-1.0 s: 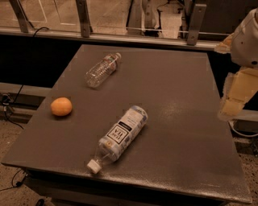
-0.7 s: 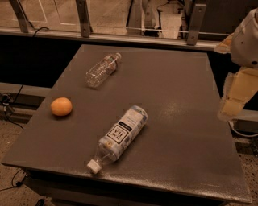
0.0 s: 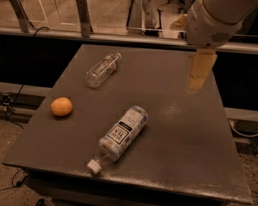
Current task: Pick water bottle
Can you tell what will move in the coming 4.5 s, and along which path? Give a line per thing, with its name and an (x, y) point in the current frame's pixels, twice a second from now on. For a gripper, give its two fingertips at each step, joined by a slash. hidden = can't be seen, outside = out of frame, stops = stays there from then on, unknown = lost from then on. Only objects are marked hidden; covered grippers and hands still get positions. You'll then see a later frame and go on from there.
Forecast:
clear plastic water bottle: (103, 70) (103, 70) (103, 70) (103, 70) (103, 70) (103, 70) (103, 70) (100, 70) (98, 69) (106, 61)
robot gripper: (171, 27)/(191, 93) (131, 20)/(163, 82) (124, 20)/(158, 77) (107, 22)/(148, 70) (86, 36)/(132, 71) (77, 53)/(121, 77) (82, 68)/(119, 82) (84, 68)/(111, 80) (86, 68)/(104, 78) (94, 60)/(111, 72)

